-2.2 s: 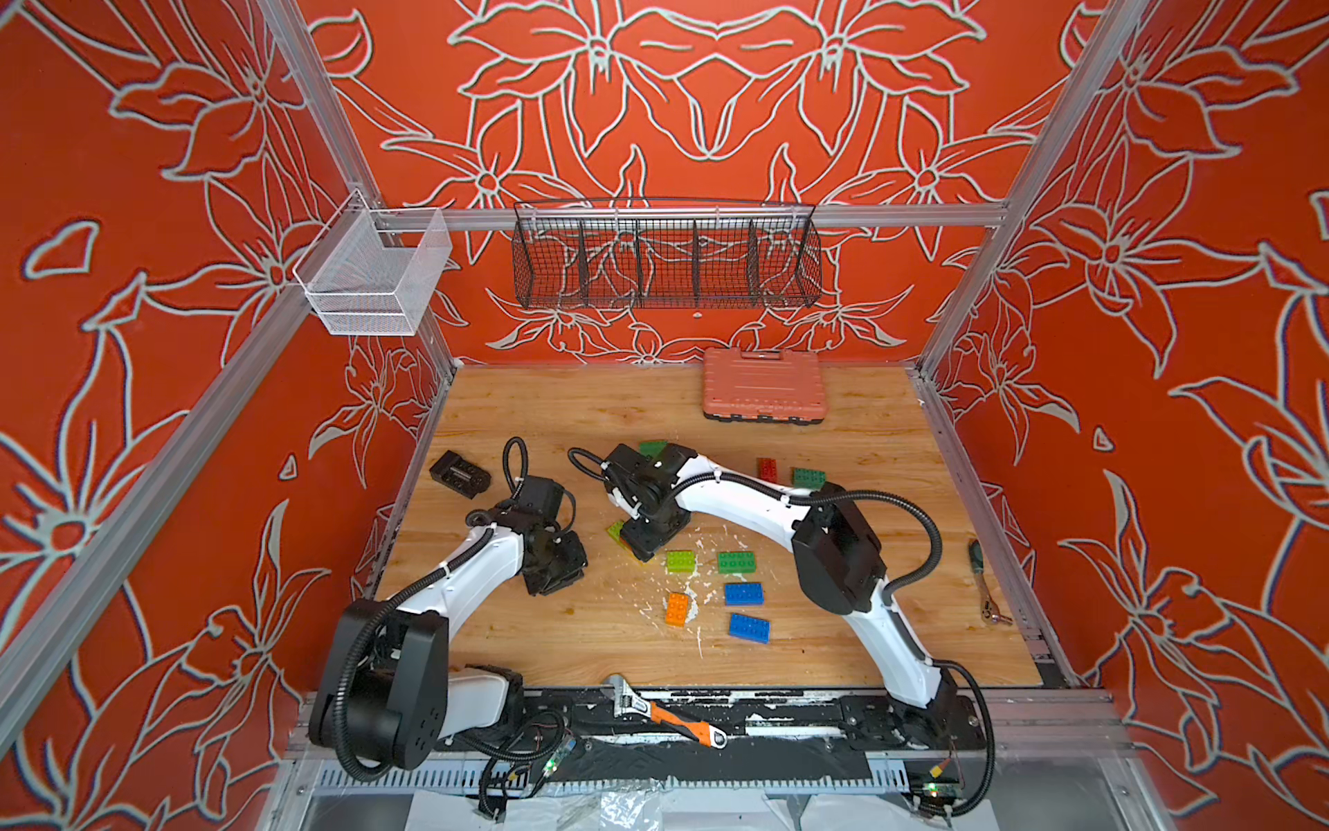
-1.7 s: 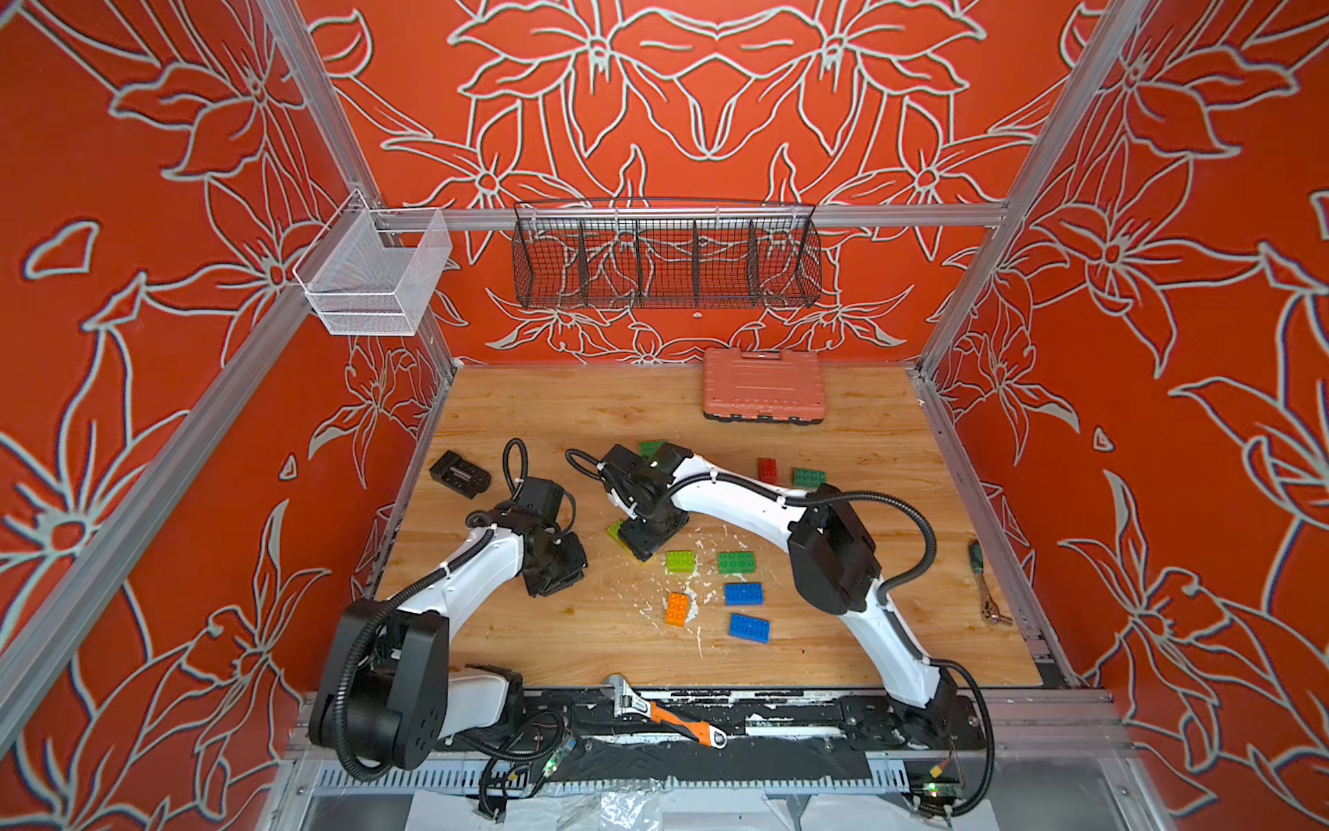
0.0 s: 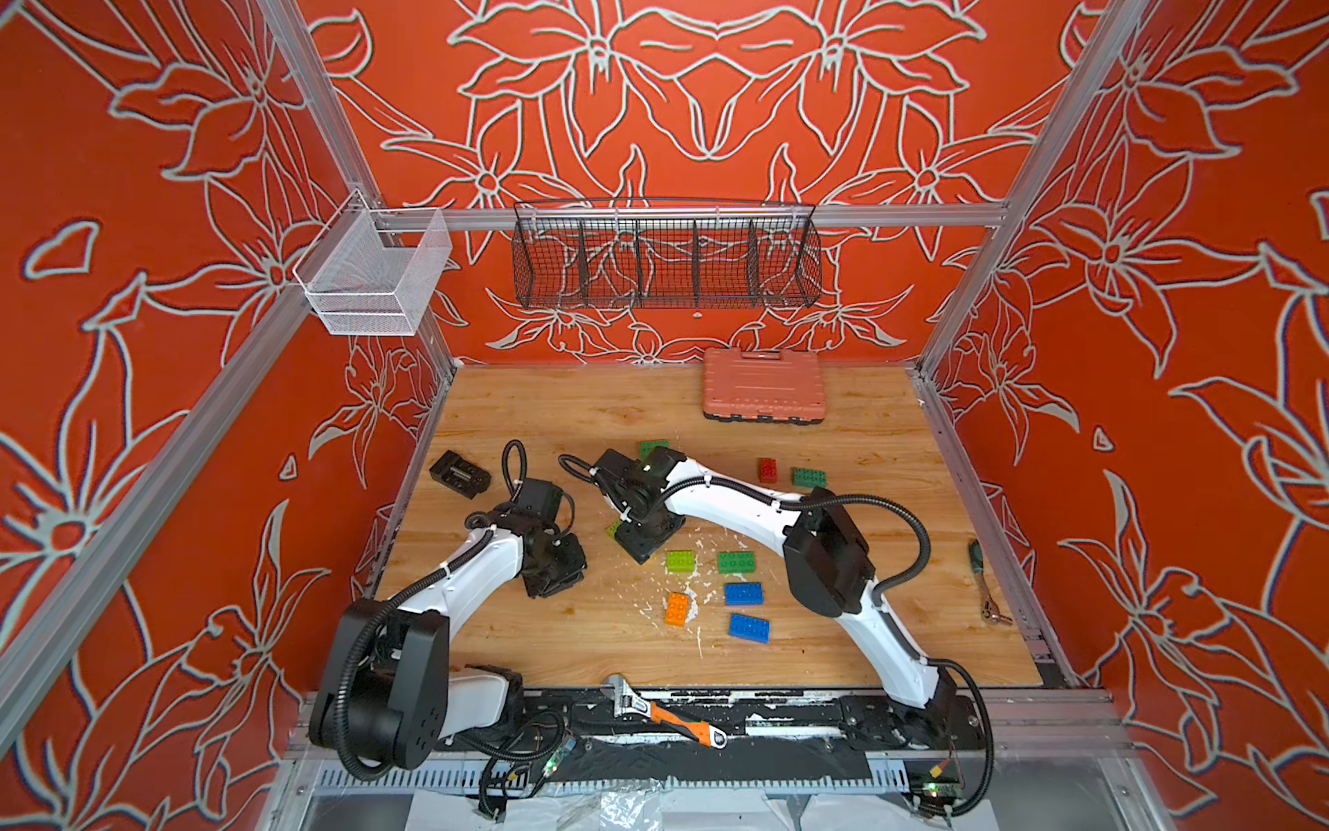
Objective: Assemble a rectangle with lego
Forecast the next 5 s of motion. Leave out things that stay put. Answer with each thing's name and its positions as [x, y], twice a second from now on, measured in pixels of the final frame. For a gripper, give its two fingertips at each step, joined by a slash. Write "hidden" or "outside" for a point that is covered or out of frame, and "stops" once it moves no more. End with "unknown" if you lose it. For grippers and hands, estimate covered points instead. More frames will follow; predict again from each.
right gripper: [629, 540]/[646, 557] [629, 540]/[646, 557] [629, 540]/[646, 557] [629, 540]/[646, 557] [628, 541]/[646, 558] [629, 540]/[646, 557] [629, 543]/[647, 559] [630, 546]/[649, 563] [633, 545]/[652, 561] [640, 533]/[659, 549] [647, 524]/[667, 538]

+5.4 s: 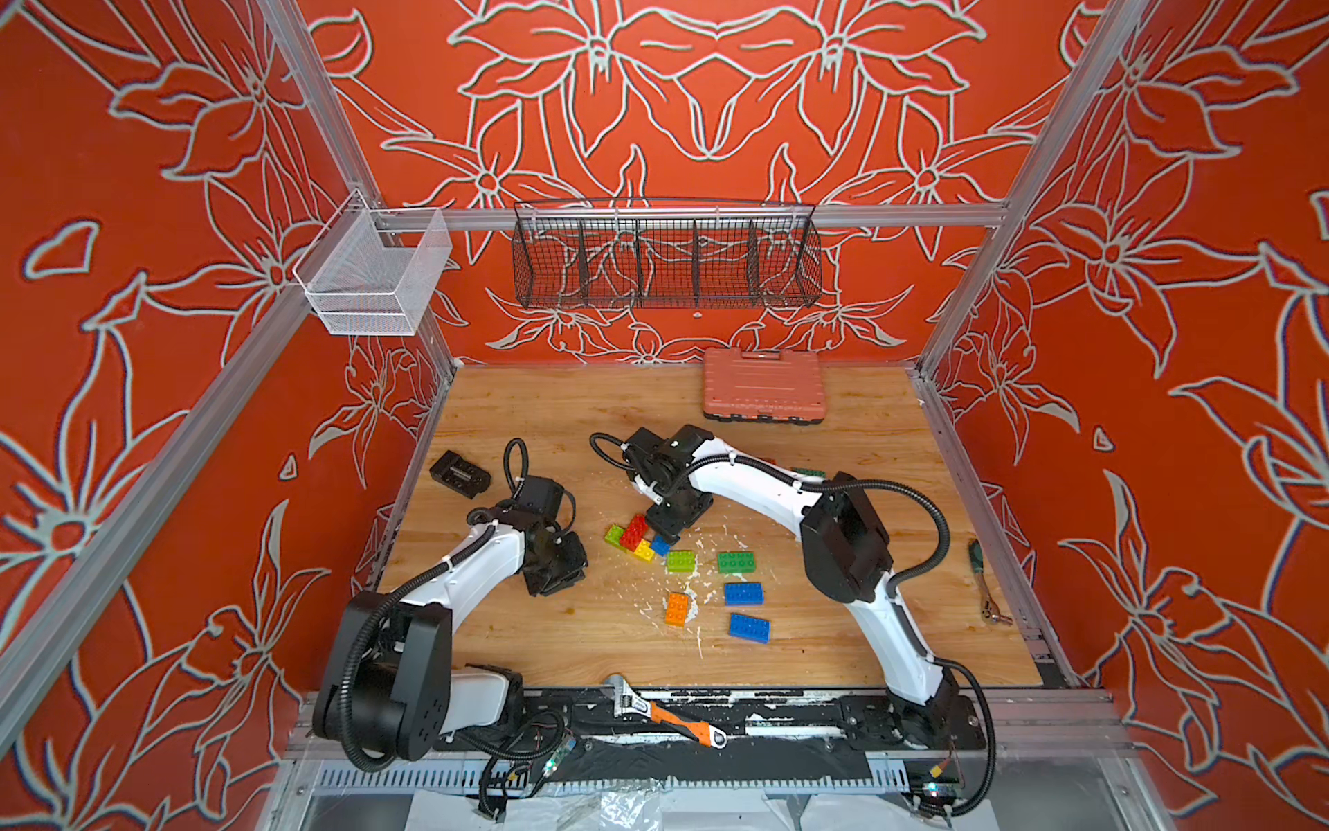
blue lego brick: [664, 540] [668, 537] [671, 536] [671, 536] [676, 535] [686, 532] stops
right gripper: [654, 526]/[675, 540] [665, 521]/[685, 532] [673, 513]/[691, 519] [669, 521]/[689, 525] [667, 528]/[689, 528] [673, 525]/[698, 518] [672, 529]/[696, 519] [671, 529]/[695, 518] [677, 532]/[694, 520] [688, 538]/[696, 523] [689, 537]/[700, 522]

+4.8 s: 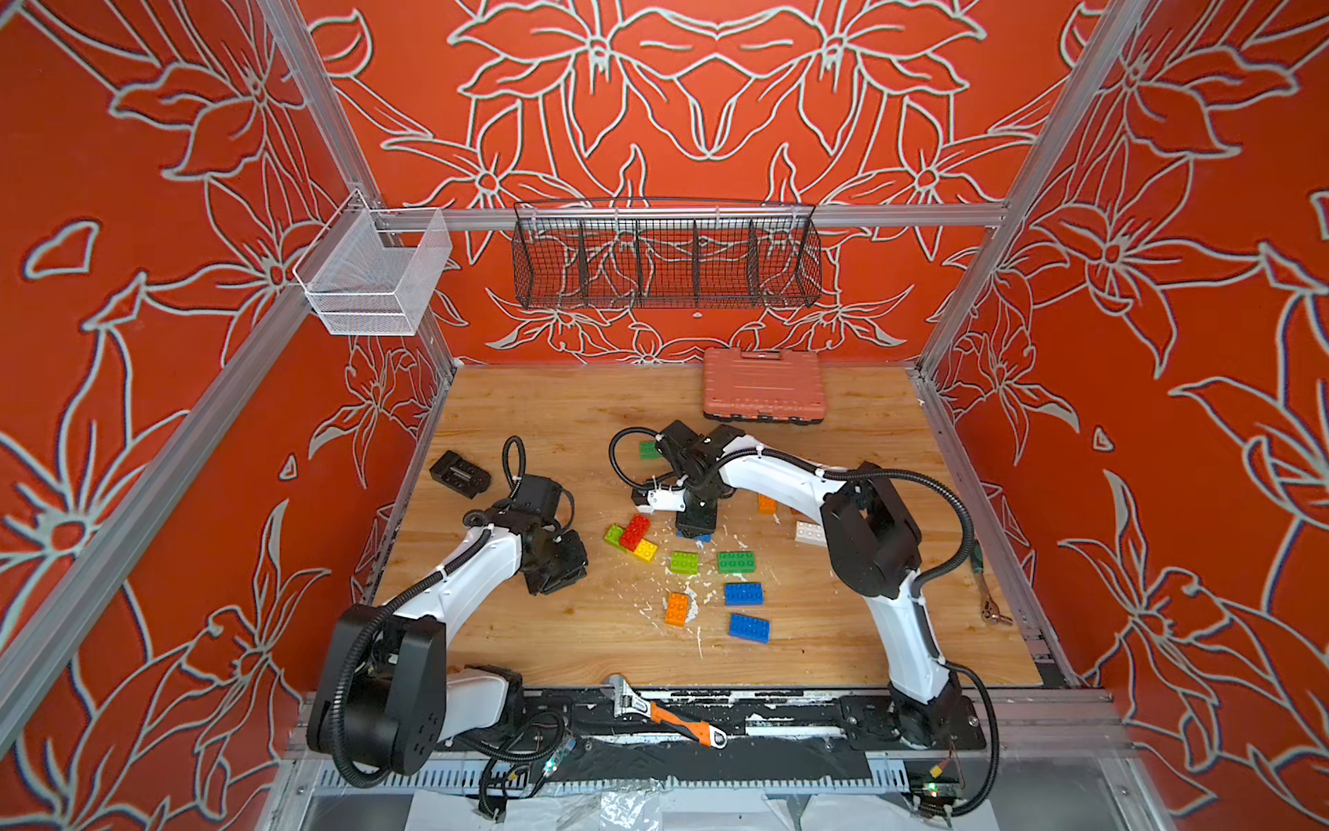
blue lego brick: [696, 532] [694, 532] [693, 532] [691, 532] [691, 532] [689, 532] [685, 532] [685, 532] [665, 529] [644, 526] [642, 533]
right gripper: [691, 538]/[698, 521] [685, 535]/[703, 523] [679, 533]/[707, 524] [673, 530]/[712, 526] [670, 534]/[712, 529] [669, 534]/[708, 528] [662, 536]/[704, 526] [662, 536]/[704, 526] [646, 530]/[678, 532] [629, 524]/[650, 538] [629, 531]/[650, 547]

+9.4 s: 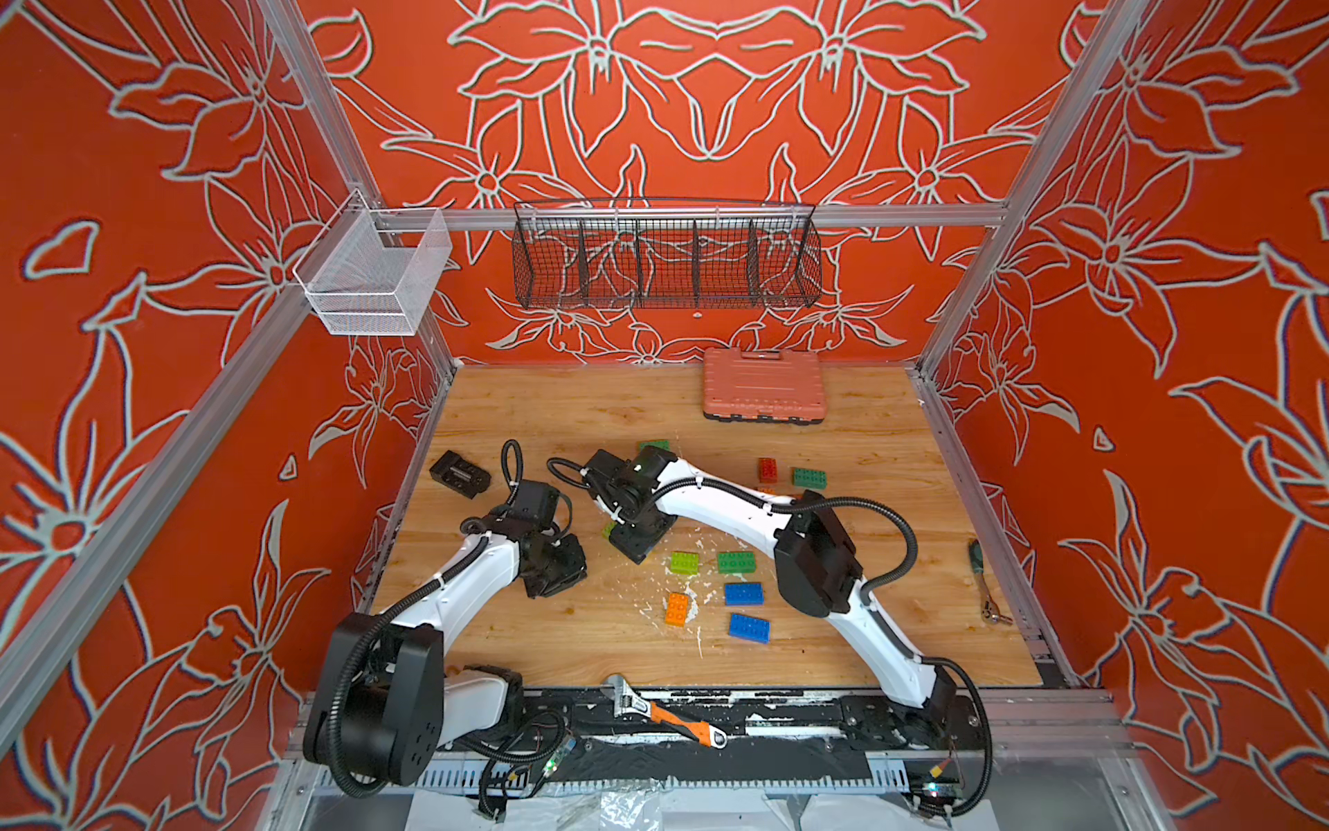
right gripper: [623, 540]/[644, 557] [625, 538]/[644, 555] [626, 536]/[645, 552] [627, 533]/[646, 550] [626, 531]/[645, 547] [625, 532]/[644, 549] [625, 534]/[644, 552] [625, 534]/[644, 553] [628, 532]/[647, 550] [636, 527]/[654, 542] [642, 524]/[660, 536]

